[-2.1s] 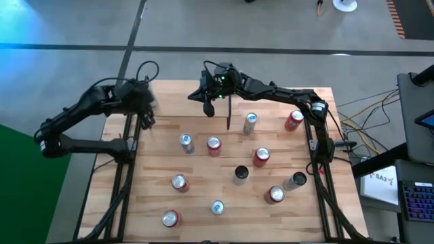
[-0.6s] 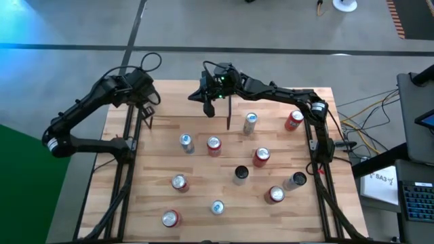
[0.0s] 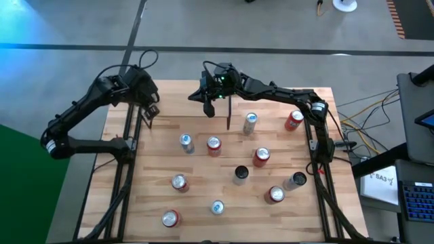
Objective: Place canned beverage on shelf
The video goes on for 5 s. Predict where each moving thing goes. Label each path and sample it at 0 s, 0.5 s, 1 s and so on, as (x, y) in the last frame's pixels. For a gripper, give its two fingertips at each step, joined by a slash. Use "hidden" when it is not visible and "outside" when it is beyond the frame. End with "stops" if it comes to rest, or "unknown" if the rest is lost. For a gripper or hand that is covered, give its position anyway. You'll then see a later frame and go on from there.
robot's left gripper: (154, 100)/(154, 100) (153, 95)/(153, 95) (154, 90)/(154, 90) (149, 98)/(149, 98) (150, 96)/(150, 96) (149, 93)/(149, 93) (149, 90)/(149, 90) (144, 90)/(144, 90) (146, 88)/(146, 88) (146, 86)/(146, 86) (146, 91)/(146, 91)

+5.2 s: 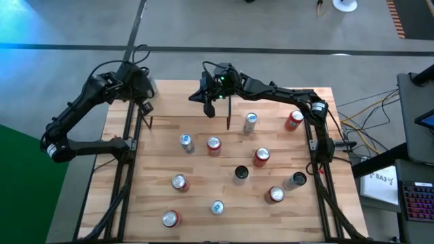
robot's left gripper: (147, 96)/(147, 96) (149, 94)/(149, 94) (149, 90)/(149, 90) (149, 89)/(149, 89) (149, 88)/(149, 88) (147, 88)/(147, 88) (156, 92)/(156, 92) (174, 99)/(174, 99) (179, 101)/(179, 101) (183, 109)/(183, 109) (184, 117)/(184, 117)
robot's right gripper: (189, 99)/(189, 99) (189, 99)/(189, 99) (189, 99)/(189, 99) (189, 99)/(189, 99) (189, 99)/(189, 99) (189, 100)/(189, 100) (190, 100)/(190, 100) (200, 109)/(200, 109) (218, 126)/(218, 126) (244, 145)/(244, 145) (264, 162)/(264, 162)

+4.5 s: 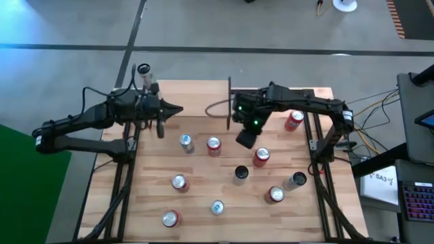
robot's left gripper: (183, 109)/(183, 109) (184, 117)/(184, 117) (187, 131)/(187, 131) (189, 146)/(189, 146) (190, 149)/(190, 149) (195, 153)/(195, 153) (201, 157)/(201, 157) stops
robot's right gripper: (244, 145)/(244, 145) (264, 162)/(264, 162) (272, 158)/(272, 158) (266, 148)/(266, 148) (251, 152)/(251, 152) (246, 151)/(246, 151) (247, 153)/(248, 150) (248, 159)/(249, 145) (260, 158)/(263, 144) (261, 160)/(264, 146) (260, 162)/(263, 148)

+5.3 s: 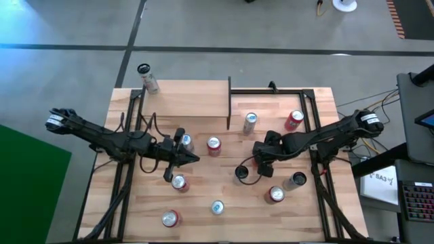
red soda can: (260, 157) (256, 153) (247, 141) (235, 130) (219, 119) (212, 112) (202, 101) (198, 100) (194, 101) (200, 104) (200, 103)
robot's left gripper: (199, 160)/(199, 160) (199, 160)/(199, 160) (194, 156)/(194, 156) (186, 159)/(186, 159) (183, 160)/(183, 160) (176, 156)/(176, 156) (170, 153)/(170, 153) (171, 146)/(171, 146) (169, 140)/(169, 140) stops
robot's right gripper: (259, 162)/(262, 149) (259, 160)/(262, 147) (250, 145)/(253, 132) (236, 132)/(238, 118) (221, 121)/(222, 107) (211, 114)/(212, 101) (205, 105)/(207, 91) (199, 104)/(201, 90) (192, 101)/(195, 87) (201, 107)/(204, 94) (197, 102)/(199, 88)

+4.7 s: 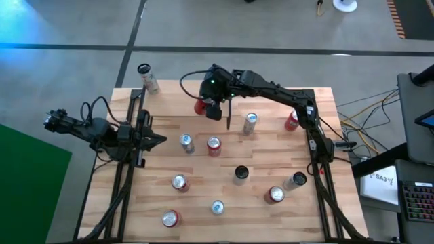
red soda can: (203, 104) (198, 103) (193, 101) (196, 104) (200, 103) stops
robot's right gripper: (204, 107)/(206, 94) (190, 97)/(193, 83) (189, 100)/(192, 87) (198, 106)/(199, 93) (201, 107)/(202, 94) stops

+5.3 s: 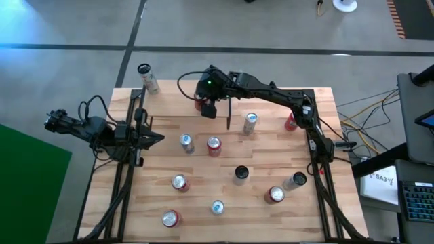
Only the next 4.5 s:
robot's left gripper: (164, 137)/(164, 137) (164, 137)/(164, 137) (166, 138)/(166, 138) (173, 135)/(173, 135) (187, 129)/(187, 129) (194, 126)/(194, 126) (193, 117)/(193, 117) (189, 110)/(189, 110) (185, 108)/(185, 108) (186, 107)/(186, 107)
robot's right gripper: (199, 104)/(202, 89) (201, 100)/(205, 85) (198, 98)/(203, 83) (198, 95)/(203, 79) (201, 98)/(204, 81) (208, 108)/(208, 100) (216, 96)/(217, 94) (214, 87)/(214, 87) (210, 89)/(210, 89) (206, 93)/(206, 93)

